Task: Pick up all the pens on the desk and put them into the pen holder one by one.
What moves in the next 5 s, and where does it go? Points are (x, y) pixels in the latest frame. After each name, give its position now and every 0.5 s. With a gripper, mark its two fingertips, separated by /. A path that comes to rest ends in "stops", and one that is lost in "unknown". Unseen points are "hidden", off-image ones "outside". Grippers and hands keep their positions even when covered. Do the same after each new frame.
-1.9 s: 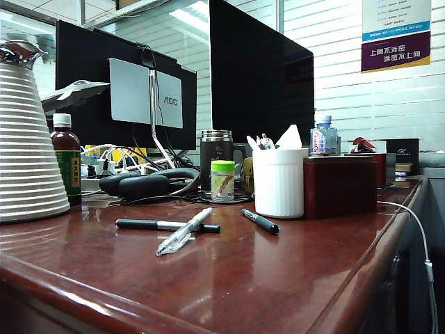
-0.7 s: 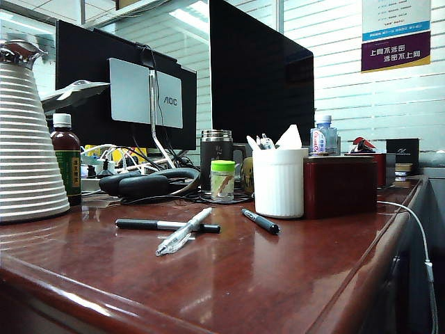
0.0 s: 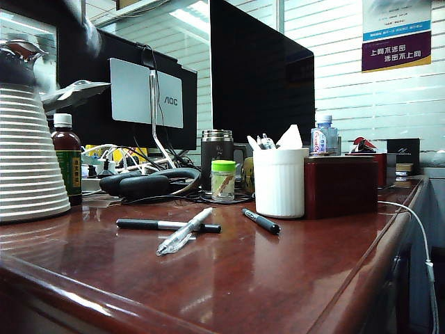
white and clear pen: (184, 232) (184, 232) (184, 232) (184, 232) (183, 231) (182, 231) (204, 211) (220, 61) (250, 66) (275, 108) (276, 128)
robot's left gripper: (42, 84)/(87, 41) (103, 144)/(152, 114) (124, 201)/(178, 187) (159, 210)/(210, 197) (166, 234)/(220, 222) (186, 237)/(194, 235) (211, 216)/(214, 215) (229, 38)/(231, 35) (256, 69)/(258, 67) (277, 104)/(279, 102) (284, 128)/(286, 126)
robot's right gripper: outside/(377, 6) (279, 49)/(314, 74) (277, 49)/(312, 74) (272, 63)/(307, 86) (272, 63)/(307, 86) (272, 63)/(307, 86) (272, 64)/(308, 86) (288, 56)/(324, 72) outside/(384, 0) outside/(407, 8) (364, 9)/(404, 17)

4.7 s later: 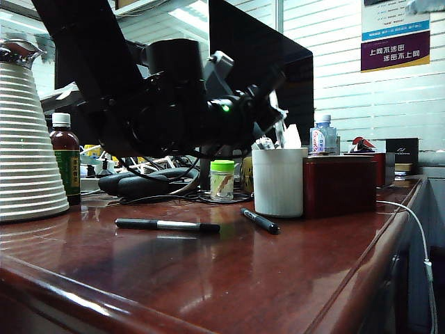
white and clear pen: (277, 120) (275, 134) (273, 148) (275, 156) (283, 157) stops
black and silver pen: (168, 225) (168, 225) (168, 225) (168, 225) (168, 225) (168, 225) (168, 225) (166, 225) (159, 225) (202, 117) (252, 72)
robot's left gripper: (280, 117)/(282, 115) (284, 130)/(286, 129) (279, 132)/(291, 124) (273, 132)/(297, 115) (285, 62)/(308, 39) (202, 114)/(240, 91) (137, 190)/(153, 203) (148, 222)/(161, 240) (166, 229)/(167, 230) (220, 102)/(222, 101) (244, 71)/(246, 69)
robot's right gripper: (366, 4)/(406, 13) (364, 9)/(404, 17) (364, 9)/(404, 17) (362, 11)/(401, 21) (359, 11)/(397, 21) (323, 77)/(357, 91) (316, 73)/(349, 88) (313, 75)/(346, 90) (313, 84)/(345, 98) (315, 85)/(347, 98) (331, 26)/(366, 37)

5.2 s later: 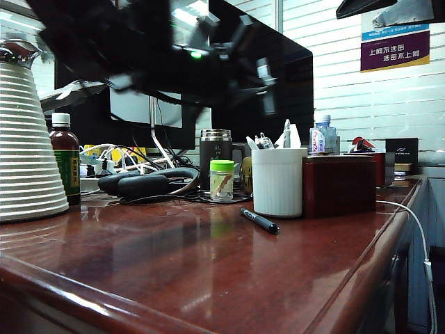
black and silver pen: (266, 86) (273, 107) (279, 131) (281, 155) (282, 157) (282, 157) hidden hidden hidden (281, 157) hidden
black marker pen: (260, 221) (260, 221) (260, 221) (260, 221) (260, 221) (260, 221) (260, 221) (260, 221) (258, 220) (251, 220) (238, 197)
robot's left gripper: (264, 84)/(265, 82) (280, 93)/(283, 91) (279, 125)/(281, 124) (268, 70)/(297, 47) (222, 159)/(272, 126) (218, 162)/(266, 130) (144, 144)/(195, 127) (147, 141)/(188, 133) (151, 136)/(191, 130) (151, 135)/(191, 130) (148, 137)/(188, 132)
robot's right gripper: (337, 16)/(373, 26) (354, 23)/(390, 29) (358, 27)/(394, 32) (356, 26)/(392, 31) (354, 30)/(389, 36) (328, 78)/(359, 90) (264, 166)/(295, 173) (232, 183)/(263, 189) (243, 207)/(276, 211) (239, 226)/(261, 228) (238, 230)/(241, 230)

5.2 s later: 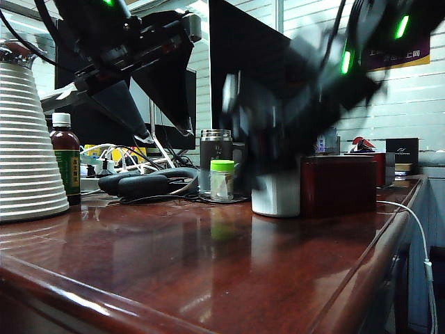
black marker pen: (234, 179) (238, 85) (268, 72) (274, 108) (271, 112) (268, 111) (264, 114) (259, 126) (255, 148) stops
robot's left gripper: (148, 137)/(188, 132) (147, 138)/(187, 133) (143, 140)/(183, 136) (152, 132)/(192, 128) (151, 137)/(191, 133) (151, 139)/(191, 136) (151, 139)/(191, 136) (148, 148)/(188, 146) (148, 148)/(188, 145) (146, 98)/(173, 91) outside
robot's right gripper: (232, 199)/(235, 200) (230, 81)/(233, 83) (273, 59)/(276, 60) (276, 115)/(279, 116) (272, 114)/(275, 115) (268, 112)/(271, 113) (265, 122)/(268, 122) (261, 123)/(271, 124) (257, 81)/(272, 84) outside outside

